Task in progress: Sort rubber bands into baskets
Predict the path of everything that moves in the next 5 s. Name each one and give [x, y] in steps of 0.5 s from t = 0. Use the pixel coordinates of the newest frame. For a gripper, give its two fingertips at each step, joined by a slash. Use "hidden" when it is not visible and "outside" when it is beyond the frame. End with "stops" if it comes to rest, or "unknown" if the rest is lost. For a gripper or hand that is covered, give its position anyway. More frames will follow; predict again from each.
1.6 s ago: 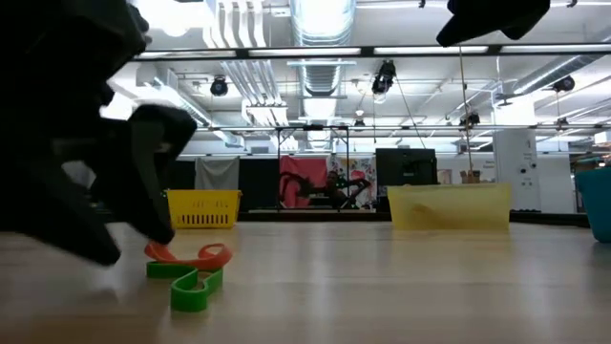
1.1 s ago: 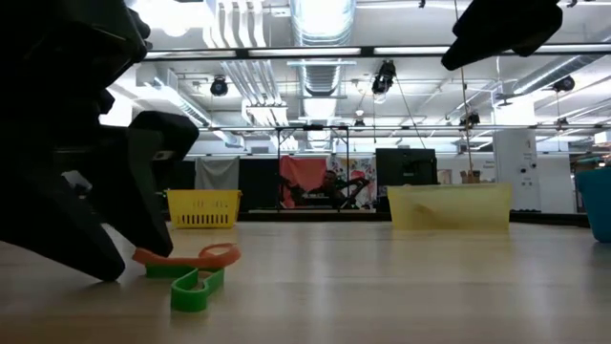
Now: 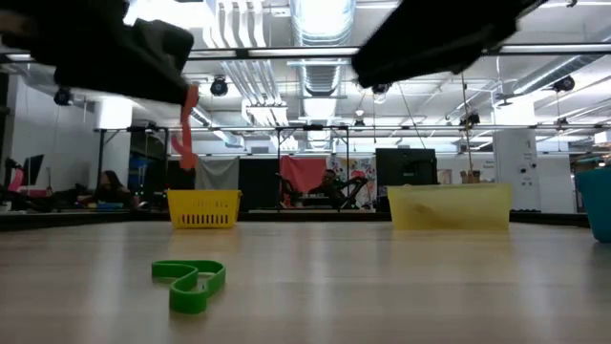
red rubber band: [186, 127] [199, 119] [212, 111] [225, 103] [362, 92] [499, 81] hidden hidden hidden hidden hidden
robot's left gripper: [189, 111]/[189, 111] [224, 90]/[224, 90] [234, 89]/[234, 89] [234, 89]/[232, 88] [221, 116]/[210, 113] [217, 121]/[206, 119] [221, 112]/[211, 107] [220, 113]/[208, 107] [194, 176]/[158, 173] [211, 259]/[159, 273] [193, 284]/[190, 285]
robot's right gripper: [360, 71]/[366, 81] [254, 84]/[272, 96] [218, 108]/[239, 112] [227, 109]/[228, 109] [305, 129]/[305, 129] [484, 95]/[484, 95] outside outside [604, 71]/[591, 84] [577, 67]/[562, 81] [566, 63]/[550, 79]

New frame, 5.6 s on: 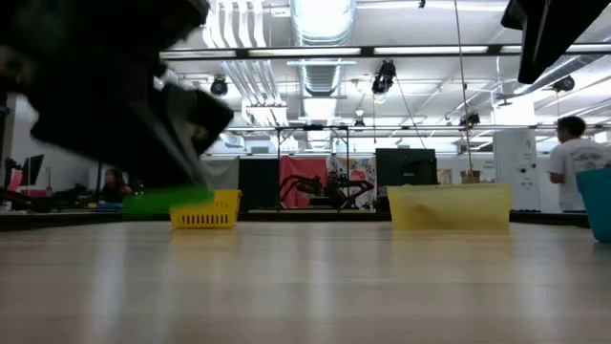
robot's left gripper: [190, 206]/[190, 206] outside outside outside outside outside [169, 33]/[165, 31] [139, 53]/[136, 52] [139, 87]/[135, 86] [141, 103]/[136, 102] [141, 110]/[137, 109]
robot's right gripper: [540, 65]/[527, 77] [521, 61]/[509, 74] [493, 42]/[481, 58] [491, 40]/[479, 57] [479, 35]/[467, 51] outside [440, 11]/[427, 19] [504, 8]/[490, 17] [500, 51]/[485, 58] [501, 58]/[485, 70] [501, 58]/[485, 70]

